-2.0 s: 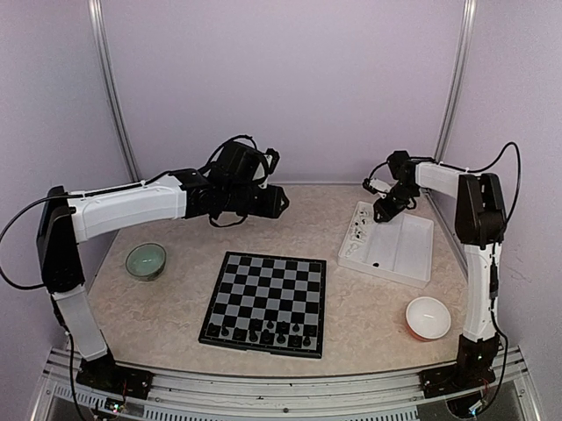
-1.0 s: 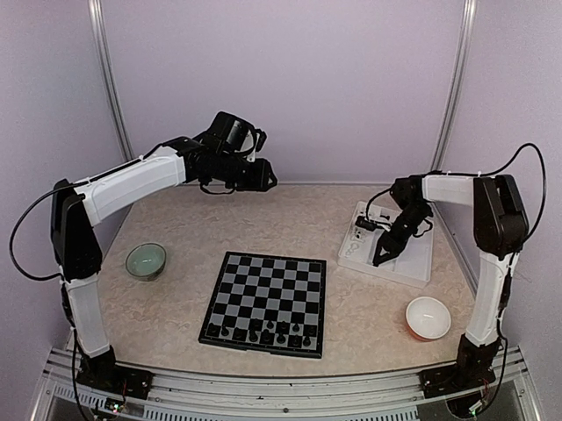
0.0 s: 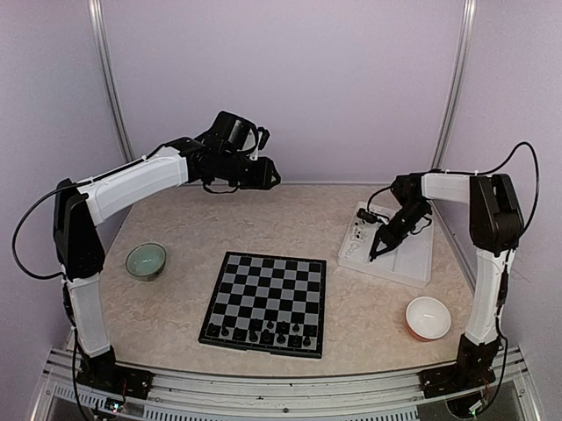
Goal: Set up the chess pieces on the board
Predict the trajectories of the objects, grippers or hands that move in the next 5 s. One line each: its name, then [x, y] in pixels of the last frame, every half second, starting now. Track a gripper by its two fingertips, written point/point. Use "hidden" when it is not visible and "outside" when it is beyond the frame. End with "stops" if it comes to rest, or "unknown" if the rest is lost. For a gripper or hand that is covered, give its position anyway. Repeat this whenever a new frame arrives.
black pawn: [371, 259] [371, 249] [369, 235] [369, 229] [367, 230] [365, 230] [364, 229] hidden hidden hidden [240, 320]
robot's left gripper: [268, 181]/[280, 181] [316, 224]/[328, 230] [354, 231]/[366, 238] [366, 231]/[377, 238] [359, 233]/[369, 239] [359, 232]/[367, 236] [363, 229]/[368, 232] [361, 235]/[364, 236] [285, 281]/[287, 282] [242, 311]/[244, 312] [241, 317]/[243, 318]
robot's right gripper: [373, 255]/[374, 255] [373, 245]/[374, 245] [370, 232]/[371, 232] [370, 226]/[371, 226] [370, 226]/[370, 226] [368, 227]/[368, 227] [367, 228]/[367, 228] [371, 224]/[374, 225] [381, 233]/[387, 230] stops

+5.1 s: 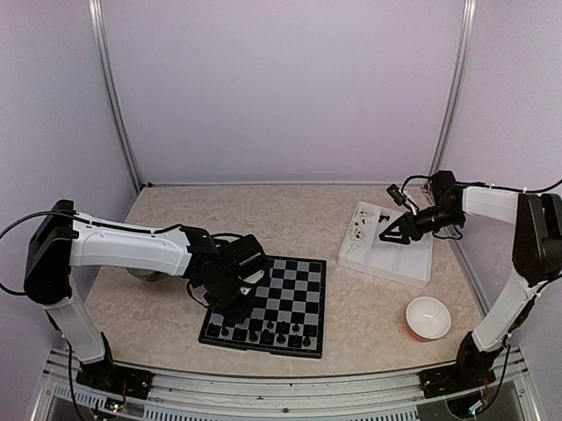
black pawn: [381, 218] [381, 218] [381, 218] [381, 218] [380, 218] [379, 218] [378, 218] [380, 220] [383, 223] [362, 226] [334, 239]
robot's left gripper: [242, 318]/[243, 319] [241, 319]/[245, 322] [239, 314]/[247, 320] [242, 280]/[254, 287] [241, 272]/[254, 279] [241, 272]/[254, 279] [243, 273]/[256, 280] [244, 273]/[257, 280] [256, 268]/[269, 274] [302, 245]/[315, 248] [317, 234]/[328, 233]
robot's right gripper: [381, 237]/[387, 232] [381, 237]/[387, 232] [383, 226]/[390, 221] [386, 208]/[395, 202] [380, 217]/[388, 212] [377, 219]/[385, 214] [375, 218]/[378, 216] [382, 231]/[384, 230] [385, 227]/[387, 225] [364, 232]/[365, 229] [338, 248]/[338, 245]

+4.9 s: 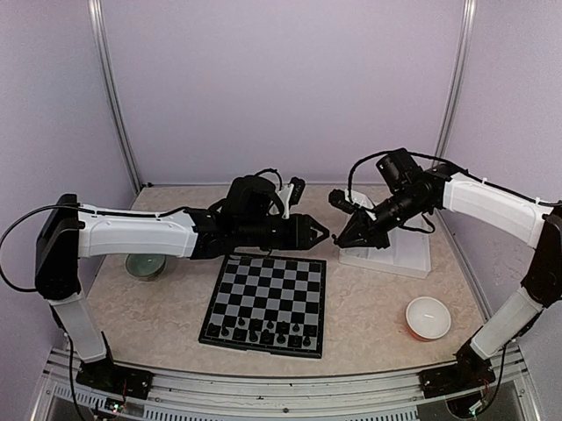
black pawn: [335, 238] [328, 246] [328, 247] [328, 248] [310, 253] [280, 259] hidden [229, 318] stops
robot's left gripper: [316, 235]/[327, 234] [317, 237]/[326, 233] [322, 247]/[328, 243] [326, 247]/[329, 245] [313, 248]/[314, 248] [254, 270]/[255, 271] [226, 297]/[228, 298] [228, 308]/[230, 309] [229, 312]/[231, 314] stops
robot's right gripper: [340, 245]/[340, 242] [333, 254]/[333, 250] [333, 254]/[332, 250] [333, 254]/[333, 250] [343, 262]/[343, 247] [356, 264]/[358, 251] stops

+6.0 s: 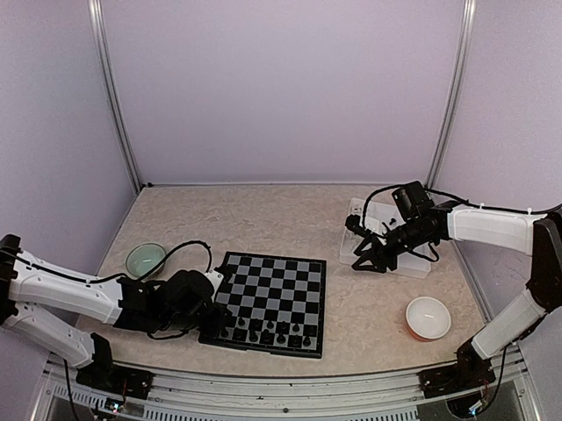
black pawn: [393, 221] hidden [393, 221] [393, 221] [390, 225] [387, 230] [386, 231] hidden hidden hidden [373, 258]
robot's left gripper: [226, 312]/[231, 315] [229, 285]/[242, 290] [240, 258]/[254, 262] [244, 259]/[258, 264] [247, 264]/[261, 269] [252, 268]/[265, 273] [253, 270]/[266, 275] [253, 270]/[267, 275] [256, 271]/[270, 276] [263, 271]/[277, 276] [289, 240]/[301, 241]
robot's right gripper: [354, 267]/[357, 254] [364, 237]/[369, 226] [378, 207]/[385, 204] [380, 216]/[389, 211] [383, 225]/[392, 219] [385, 234]/[392, 229] [385, 234]/[391, 230] [382, 231]/[387, 228] [381, 227]/[382, 227] [390, 241]/[390, 241] [379, 231]/[379, 231]

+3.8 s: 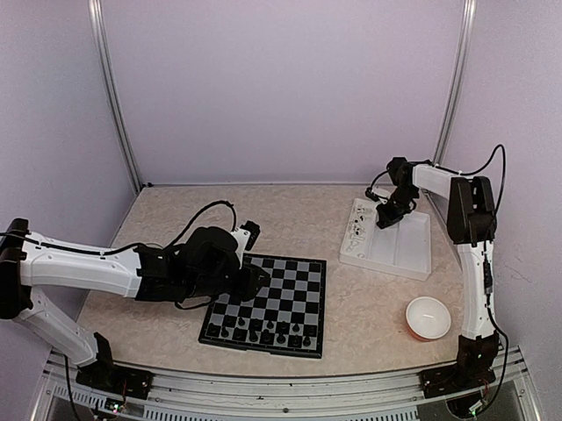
robot's left gripper: [255, 272]/[269, 277] [261, 270]/[274, 275] [277, 254]/[290, 257] [300, 244]/[311, 243] [293, 250]/[304, 249] [293, 250]/[303, 249] [291, 252]/[302, 252] [292, 252]/[303, 251] [289, 256]/[300, 256] stops
robot's right gripper: [381, 228]/[382, 227] [387, 237]/[388, 237] [390, 236]/[390, 236] [373, 235]/[375, 231] [377, 258]/[382, 252] [370, 262]/[373, 258] [373, 249]/[373, 249] [374, 247]/[378, 242] [369, 269]/[373, 261] [359, 263]/[360, 260] [366, 252]/[367, 250]

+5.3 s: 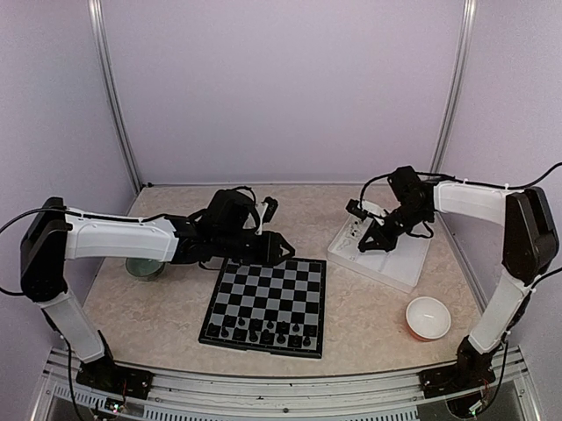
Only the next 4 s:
black pawn: [361, 250] [268, 262] [209, 308] [214, 317] stops
robot's left gripper: [282, 252]/[293, 252] [209, 218]/[223, 214] [160, 208]/[177, 201] [159, 216]/[175, 209] [161, 217]/[177, 211] [162, 218]/[179, 212] [174, 207]/[191, 202] [179, 187]/[199, 186] [176, 180]/[202, 181]
robot's right gripper: [360, 248]/[360, 246] [271, 260]/[270, 257] [209, 309]/[208, 306] [214, 324]/[213, 321] [214, 322]/[213, 315] [216, 319]/[215, 305] [236, 244]/[238, 227] [372, 192]/[397, 176] [418, 157]/[449, 144]

